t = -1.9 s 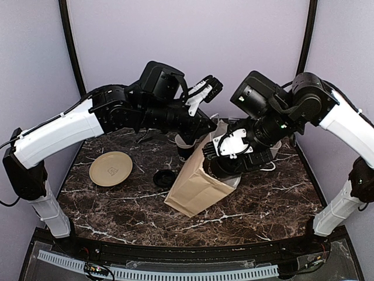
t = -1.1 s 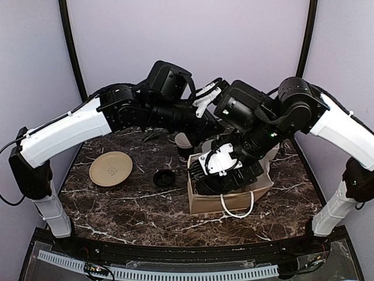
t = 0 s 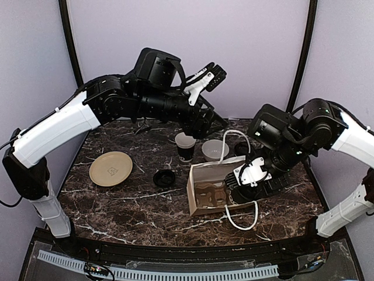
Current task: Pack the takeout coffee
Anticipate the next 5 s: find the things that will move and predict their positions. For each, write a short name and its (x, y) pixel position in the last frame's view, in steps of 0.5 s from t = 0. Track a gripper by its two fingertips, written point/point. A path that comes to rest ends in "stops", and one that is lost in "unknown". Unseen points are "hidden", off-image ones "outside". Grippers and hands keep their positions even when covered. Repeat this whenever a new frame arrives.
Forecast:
brown paper bag: (224, 186) (229, 194) (233, 202) (234, 205) (236, 207) (236, 208) (237, 209) (237, 209) (238, 211) (240, 213) (240, 213)
black lidded coffee cup: (240, 194) (243, 199) (247, 200) (245, 201) (244, 201) (244, 201) (242, 204) (241, 205) (242, 209) hidden hidden
brown cardboard cup carrier: (217, 195) (221, 199) (225, 201) (225, 203) (225, 204) (226, 205) (226, 206) (226, 206) hidden hidden hidden
robot's left gripper: (213, 110)/(226, 126) (208, 109)/(220, 127) (200, 111)/(212, 125) (200, 116)/(212, 129) (203, 119)/(214, 132) (205, 121)/(215, 134) (204, 121)/(214, 134) (204, 121)/(215, 133) (201, 123)/(211, 134) (195, 124)/(206, 133) (196, 124)/(206, 132)
robot's right gripper: (257, 195)/(248, 172) (261, 205)/(251, 183) (261, 209)/(251, 187) (257, 203)/(250, 181) (257, 204)/(251, 183) (257, 204)/(250, 183) (255, 206)/(247, 187) (254, 207)/(246, 188) (255, 209)/(247, 190) (259, 210)/(251, 191) (258, 215)/(250, 195)

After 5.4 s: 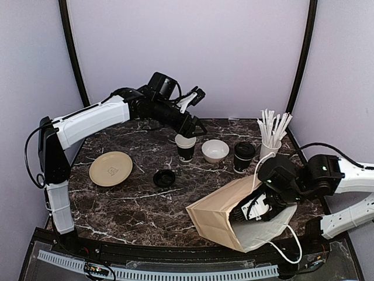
brown paper bag: (240, 212) (237, 202) (224, 189) (224, 188) (224, 186) (223, 183) stops
black lidded coffee cup: (240, 210) (233, 205) (221, 192) (223, 190) (223, 188) (224, 185) (226, 179) (226, 169) (228, 161) (232, 149) (235, 153)
robot's left gripper: (196, 126)/(206, 133) (195, 132)/(205, 140) (187, 133)/(197, 141) (181, 126)/(190, 134) (197, 141)/(201, 148) (198, 147)/(202, 153) (203, 142)/(203, 143) (203, 142)/(203, 143) (201, 140)/(206, 147) (204, 143)/(207, 148) (206, 146)/(207, 146)
robot's right gripper: (255, 212)/(246, 192) (248, 211)/(238, 192) (237, 204)/(227, 187) (232, 201)/(225, 185) (230, 201)/(226, 183) (229, 198)/(226, 180) (230, 195)/(226, 174) (230, 184)/(224, 158) (233, 170)/(227, 142) (236, 153)/(233, 128) (239, 158)/(236, 136)

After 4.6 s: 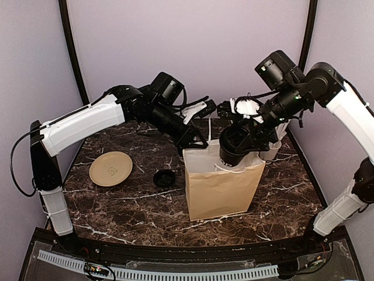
brown paper bag: (221, 181) (221, 181) (222, 182) (227, 194) (230, 205) (231, 207) (232, 206) (234, 208) (231, 205) stops
black lidded coffee cup: (233, 146) (235, 154) (239, 160) (244, 187) (249, 200) (244, 199) (236, 200) hidden (231, 201) (229, 200) (226, 199)
robot's left gripper: (205, 144)/(206, 147) (207, 146)/(207, 147) (207, 144)/(211, 149) (195, 102)/(199, 116) (186, 119)/(194, 128) (185, 120)/(192, 127) (186, 124)/(193, 129) (189, 125)/(195, 129) (196, 127)/(201, 135) (166, 196)/(167, 197) (180, 214)/(181, 214)
robot's right gripper: (237, 151)/(234, 127) (239, 160)/(236, 138) (242, 167)/(238, 145) (253, 197)/(244, 173) (262, 214)/(250, 193) (251, 208)/(243, 187) (244, 206)/(238, 185) (244, 211)/(238, 190) (238, 208)/(232, 187) (236, 208)/(231, 186) (232, 207)/(229, 185)

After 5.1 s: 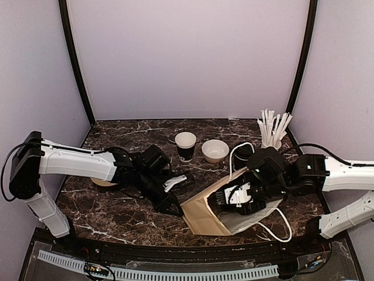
brown paper bag: (230, 204) (235, 202) (235, 202) (236, 199) (236, 195) (235, 192) (235, 191) (235, 191) (233, 188) stops
black lidded coffee cup: (226, 198) (234, 198) (235, 201) (237, 197) (235, 193) (235, 188) (238, 187) (237, 185) (232, 184) (227, 182) (230, 182)
brown cardboard cup carrier: hidden (222, 199) (222, 199) (222, 194) (222, 191) (223, 188) (223, 188) (223, 188) (220, 187) (218, 186) hidden
robot's left gripper: (181, 214)/(182, 214) (184, 199)/(184, 200) (181, 196)/(183, 198) (180, 193)/(181, 195) (180, 194)/(181, 196) (180, 195)/(181, 196) stops
robot's right gripper: (233, 207)/(229, 185) (242, 209)/(237, 187) (244, 211)/(239, 189) (242, 206)/(240, 184) (241, 203)/(241, 181) (241, 199)/(240, 177) (243, 196)/(242, 174) (242, 194)/(242, 173) (242, 190)/(242, 170) (238, 190)/(237, 170) (239, 192)/(238, 171)

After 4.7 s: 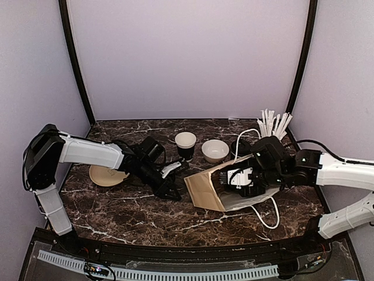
brown paper bag: (230, 185) (234, 190) (230, 177) (222, 166) (215, 172) (209, 172) (215, 168) (233, 159) (243, 154) stops
black lidded coffee cup: (226, 180) (234, 185) (227, 176) hidden (220, 166) (215, 134) (255, 118) (254, 128) (247, 126) (243, 113) (237, 128)
brown cardboard cup carrier: (217, 186) hidden hidden hidden hidden hidden hidden hidden hidden hidden (233, 157)
robot's left gripper: (178, 197)/(180, 199) (178, 197)/(180, 199) (178, 195)/(179, 197) (174, 179)/(177, 184) (161, 154)/(169, 162) (164, 120)/(174, 127) (164, 111)/(175, 118) (164, 109)/(176, 116) (164, 114)/(176, 121) (161, 115)/(173, 123) (160, 115)/(172, 122)
robot's right gripper: (236, 189)/(236, 168) (242, 193)/(240, 172) (232, 185)/(232, 164) (225, 183)/(224, 163) (225, 182)/(221, 161) (217, 135)/(215, 111) (263, 123)/(269, 103) (267, 157)/(271, 139) (242, 136)/(245, 118) (246, 108)/(251, 89) (257, 100)/(260, 79)

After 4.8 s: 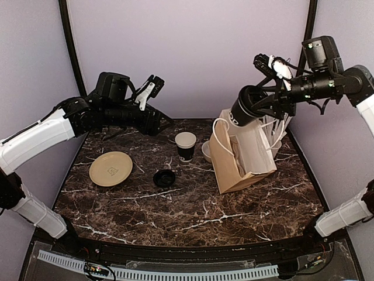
black lidded coffee cup: (246, 106) (225, 154) (205, 201) (199, 216) (201, 219) (204, 220) (203, 220) (203, 198) (208, 132) (245, 110) (282, 89)
robot's left gripper: (161, 115)/(173, 123) (159, 116)/(171, 124) (142, 109)/(156, 116) (136, 126)/(148, 134) (136, 128)/(147, 136) (139, 132)/(150, 140) (140, 134)/(151, 142) (145, 120)/(157, 129) (178, 78)/(192, 86) (218, 91)/(231, 101) (227, 106)/(236, 113)
robot's right gripper: (252, 108)/(257, 89) (244, 126)/(240, 99) (212, 210)/(200, 186) (202, 226)/(193, 206) (210, 230)/(198, 207) (210, 228)/(197, 207) (211, 226)/(198, 206) (205, 211)/(193, 191) (234, 124)/(232, 94) (276, 101)/(282, 74) (291, 102)/(300, 77)

